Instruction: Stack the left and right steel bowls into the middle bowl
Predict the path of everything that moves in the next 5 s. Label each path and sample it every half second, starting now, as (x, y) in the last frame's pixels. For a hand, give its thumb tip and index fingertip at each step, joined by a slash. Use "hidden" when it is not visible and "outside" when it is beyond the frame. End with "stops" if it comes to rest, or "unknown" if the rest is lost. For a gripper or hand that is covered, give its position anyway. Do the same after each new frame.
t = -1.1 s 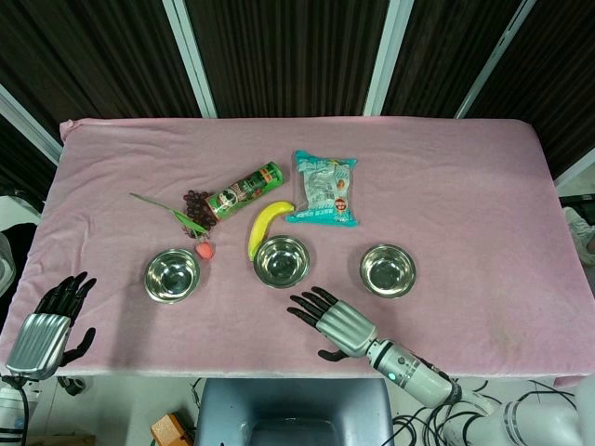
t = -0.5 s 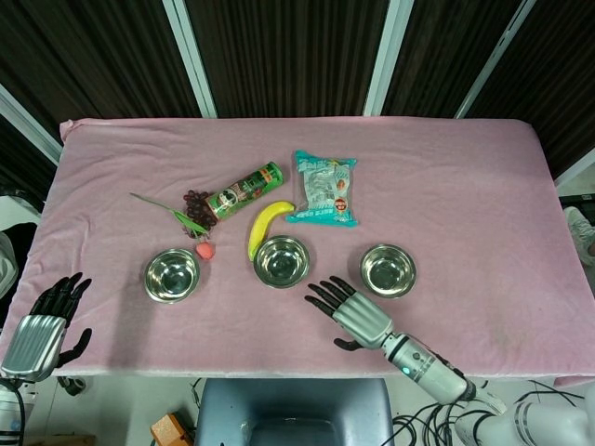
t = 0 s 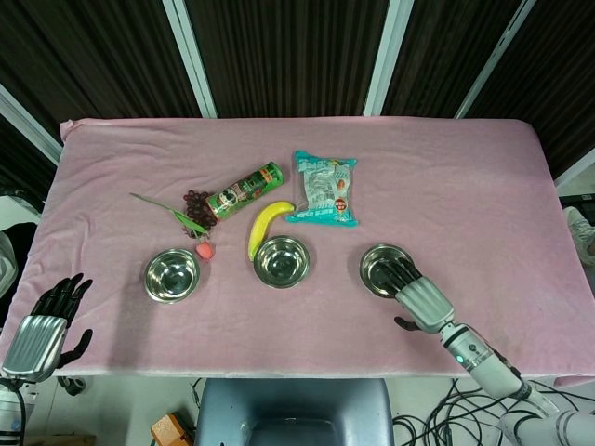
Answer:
steel bowl: (388, 270) (386, 269) (397, 264) (325, 248) (287, 256) (283, 261) stops
steel bowl: (172, 275) (172, 275) (172, 275) (172, 275) (172, 275) (172, 275) (172, 275) (171, 275) (172, 272) (197, 257) (260, 254)
left hand: (90, 330)/(91, 280) (89, 329)/(91, 280) (92, 329)/(94, 280) (88, 329)/(89, 279) (85, 328)/(86, 278) (103, 331)/(106, 282) (143, 326)/(150, 284) (173, 311)/(176, 284) (171, 298)/(174, 280) (195, 285)/(194, 266) (254, 282)/(256, 263)
right hand: (395, 319)/(379, 284) (389, 299)/(382, 265) (379, 282)/(374, 250) (310, 266)/(301, 234) (275, 284)/(258, 251) (289, 288)/(272, 258) (363, 312)/(342, 265) (437, 335)/(426, 281) (446, 343)/(437, 288) (457, 341)/(451, 286) (470, 339)/(469, 283)

